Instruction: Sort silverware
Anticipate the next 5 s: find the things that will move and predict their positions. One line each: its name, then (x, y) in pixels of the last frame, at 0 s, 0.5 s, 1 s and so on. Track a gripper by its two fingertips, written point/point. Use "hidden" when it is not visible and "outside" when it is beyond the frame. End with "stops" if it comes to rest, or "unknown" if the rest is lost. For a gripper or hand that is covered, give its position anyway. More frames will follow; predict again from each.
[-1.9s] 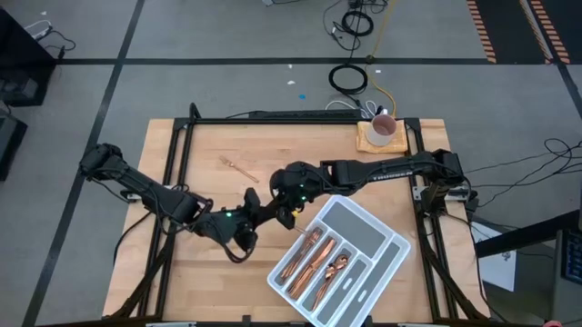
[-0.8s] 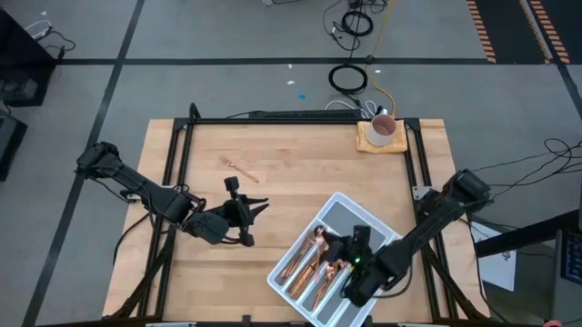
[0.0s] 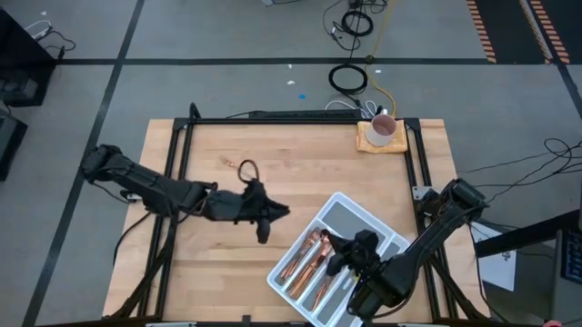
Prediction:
copper spoon: (326, 251) (326, 248) (326, 249) (325, 246) (320, 243) (310, 249) (303, 253) (302, 257) stops
robot's left gripper: (288, 207)/(289, 210) (311, 230)/(311, 232) (319, 229)/(319, 231) (320, 225)/(320, 226) (321, 220)/(321, 221) (321, 220)/(321, 220) (311, 240)/(311, 240) (307, 246)/(307, 246) stops
robot's right gripper: (330, 236)/(330, 236) (330, 228)/(330, 228) (330, 228)/(331, 228) (329, 223)/(329, 223) (327, 218)/(327, 218) (324, 216)/(324, 216) (339, 222)/(345, 216) (318, 235)/(323, 227) (311, 242)/(314, 235) (304, 244)/(307, 236) (304, 247)/(307, 239)

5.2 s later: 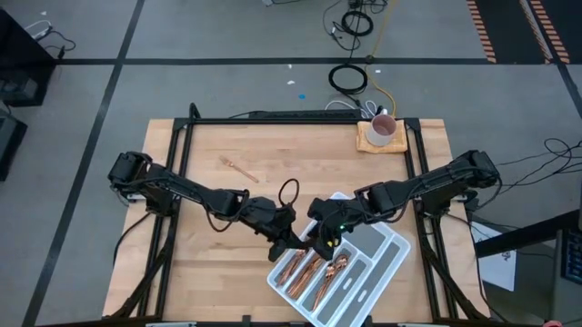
copper spoon: (301, 260) (302, 259) (303, 260) (311, 265) (321, 275) (321, 281) stops
robot's left gripper: (305, 247)/(305, 247) (305, 247)/(305, 247) (306, 246)/(306, 246) (305, 240)/(305, 247) (303, 238)/(304, 248) (303, 238)/(304, 247) (303, 228)/(303, 236) (254, 178)/(256, 189) (241, 150)/(240, 160) (243, 158)/(240, 166) (236, 168)/(235, 171)
robot's right gripper: (305, 246)/(307, 238) (306, 246)/(308, 238) (304, 238)/(304, 237) (313, 239)/(313, 239) (340, 261)/(340, 261) (341, 263)/(341, 263) (337, 271)/(344, 262) (340, 260)/(347, 247) (333, 249)/(341, 237) (331, 245)/(340, 235) (329, 242)/(339, 232)

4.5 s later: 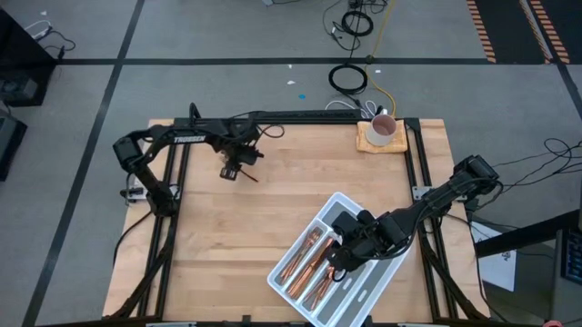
copper fork: (238, 169) (239, 171) (243, 178) (250, 199) (254, 221) (256, 230) (258, 234) (262, 235) (265, 235) stops
robot's left gripper: (243, 158)/(240, 166) (236, 168)/(235, 171) (241, 171)/(241, 172) (246, 197)/(246, 197) (256, 219)/(256, 219) (259, 229)/(259, 229) (264, 232)/(263, 232) (266, 234)/(265, 234) (270, 231)/(269, 231) stops
robot's right gripper: (331, 245)/(340, 235) (329, 242)/(339, 232) (326, 228)/(338, 222) (327, 199)/(339, 197) (284, 185)/(293, 182) (268, 211)/(275, 207) (264, 205)/(270, 201) (265, 206)/(272, 201) (265, 206)/(272, 201) (269, 205)/(269, 205) (270, 201)/(270, 201)

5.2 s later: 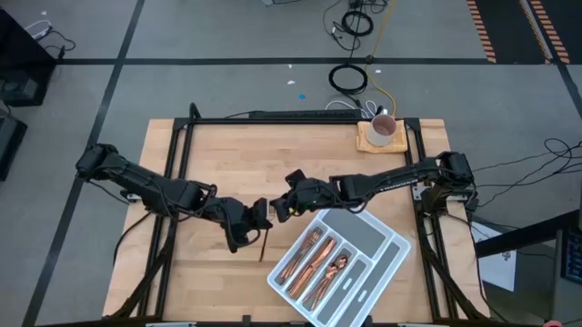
copper fork: (267, 231) (279, 239) (290, 246) (299, 253) stops
robot's left gripper: (272, 228)/(270, 229) (275, 218)/(269, 224) (272, 195)/(269, 204) (271, 194)/(270, 205) (270, 194)/(270, 205) (272, 194)/(272, 206) (259, 172)/(263, 186) (181, 130)/(181, 143) (171, 140)/(168, 150) (201, 172)/(197, 182) (224, 190)/(222, 199)
robot's right gripper: (271, 200)/(271, 200) (279, 203)/(279, 203) (311, 228)/(311, 228) (311, 228)/(311, 228) (310, 233)/(310, 233) (310, 234)/(313, 232) (299, 228)/(304, 218) (384, 167)/(385, 153) (435, 171)/(429, 160) (403, 203)/(397, 193) (384, 215)/(379, 205)

